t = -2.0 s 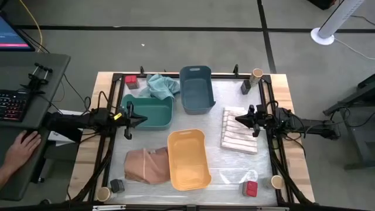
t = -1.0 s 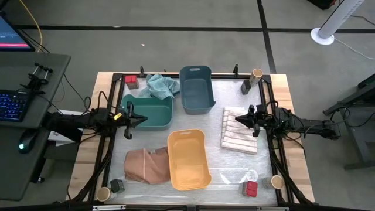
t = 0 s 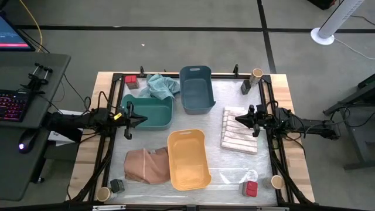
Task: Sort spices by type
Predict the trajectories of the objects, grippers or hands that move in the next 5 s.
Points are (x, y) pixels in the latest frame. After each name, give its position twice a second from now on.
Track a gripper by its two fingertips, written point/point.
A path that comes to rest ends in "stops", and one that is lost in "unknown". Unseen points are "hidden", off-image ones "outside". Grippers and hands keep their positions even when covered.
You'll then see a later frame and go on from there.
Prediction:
robot's left gripper: (147, 119)/(147, 119) (147, 119)/(147, 119) (128, 101)/(128, 101) (133, 84)/(133, 84) (142, 80)/(142, 80) (139, 59)/(139, 59) (131, 65)/(137, 67) (128, 76)/(134, 82) (128, 76)/(132, 83) (132, 75)/(135, 81) (128, 76)/(133, 82)

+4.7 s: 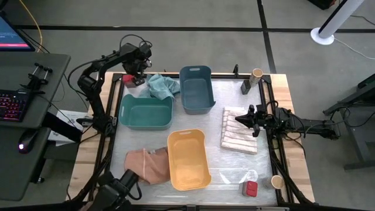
clear spice jar with red lid: (129, 81) (129, 81) (129, 81) (129, 81) (129, 81) (129, 81) (131, 83) (134, 84) (138, 86) (143, 89) (144, 90)
robot's left gripper: (129, 74)/(133, 81) (128, 77)/(130, 78) (132, 77)/(132, 77) (131, 76)/(131, 76) (131, 75)/(131, 75) (120, 77)/(120, 77) (123, 72)/(123, 72) (122, 75)/(122, 75) (127, 79)/(127, 79) (139, 84)/(139, 84) (145, 69)/(145, 69)

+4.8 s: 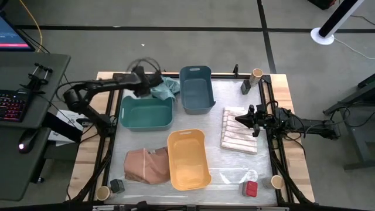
clear spice jar with red lid: (144, 90) (144, 90) (144, 90) (144, 90) (143, 90) (137, 80) (133, 93) (137, 112) (142, 117) stops
robot's left gripper: (138, 75)/(138, 75) (142, 69)/(144, 70) (140, 83)/(146, 90) (140, 83)/(143, 91) (140, 86)/(142, 91) (133, 70)/(138, 74) (129, 90)/(136, 92) (125, 110)/(130, 111) (131, 109)/(133, 109) (135, 109)/(137, 110) (136, 110)/(139, 118)

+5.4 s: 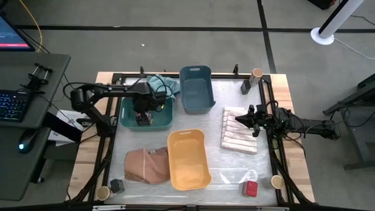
clear spice jar with red lid: (144, 118) (148, 117) (147, 115) (153, 109) (160, 104) (166, 98) (164, 96) (161, 92) (159, 89) (167, 90) (177, 90)
robot's left gripper: (137, 110)/(139, 119) (145, 109)/(145, 118) (145, 109)/(145, 114) (132, 102)/(133, 108) (148, 103)/(149, 108) (160, 97)/(163, 100) (163, 96)/(164, 95) (159, 98)/(158, 96) (158, 92)/(156, 90) (166, 96)/(165, 94) (174, 94)/(174, 94)
robot's right gripper: (235, 118)/(235, 118) (235, 118)/(235, 118) (235, 118)/(235, 118) (235, 118)/(235, 118) (235, 118)/(235, 118) (235, 118)/(235, 118) (235, 118)/(235, 118) (235, 119)/(235, 119) (240, 103)/(240, 103) (225, 94)/(225, 94) (192, 89)/(195, 86)

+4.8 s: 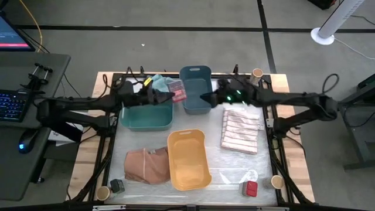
clear spice jar with red lid: (177, 91) (177, 89) (176, 87) (176, 86) (181, 86) (187, 84) (193, 84) (195, 87) (195, 88) (196, 92) (198, 98)
robot's left gripper: (175, 95)/(174, 94) (173, 88)/(173, 88) (174, 89)/(174, 89) (174, 88)/(174, 88) (180, 89)/(179, 90) (180, 87)/(179, 89) (179, 85)/(179, 93) (183, 88)/(181, 96) (192, 85)/(189, 91) (193, 87)/(192, 92) (195, 91)/(194, 96)
robot's right gripper: (200, 95)/(202, 94) (188, 87)/(190, 85) (183, 88)/(184, 87) (183, 89)/(186, 87) (183, 93)/(185, 91) (184, 92)/(185, 90) (193, 89)/(195, 88) (193, 89)/(195, 92) (193, 93)/(195, 97) (194, 97)/(196, 102) (196, 103)/(197, 107)

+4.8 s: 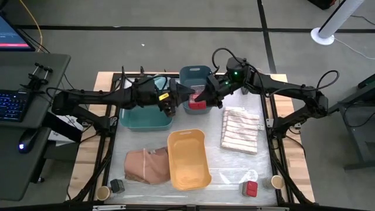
clear spice jar with red lid: (197, 97) (198, 99) (198, 100) (198, 99) (196, 99) (195, 99) (193, 95) (188, 92) (171, 90) (149, 91) (153, 98)
robot's left gripper: (195, 90)/(194, 95) (196, 97)/(195, 102) (195, 93)/(194, 99) (195, 90)/(194, 98) (195, 91)/(194, 99) (196, 95)/(195, 103) (195, 94)/(194, 98) (187, 89)/(186, 94) (169, 87)/(170, 94) (148, 92)/(151, 95) (153, 101)/(157, 102)
robot's right gripper: (195, 103)/(197, 107) (198, 106)/(199, 111) (197, 105)/(198, 109) (197, 106)/(198, 110) (194, 104)/(195, 108) (193, 103)/(195, 106) (193, 102)/(195, 107) (197, 95)/(198, 100) (204, 88)/(205, 90) (205, 88)/(209, 86) (205, 86)/(209, 84)

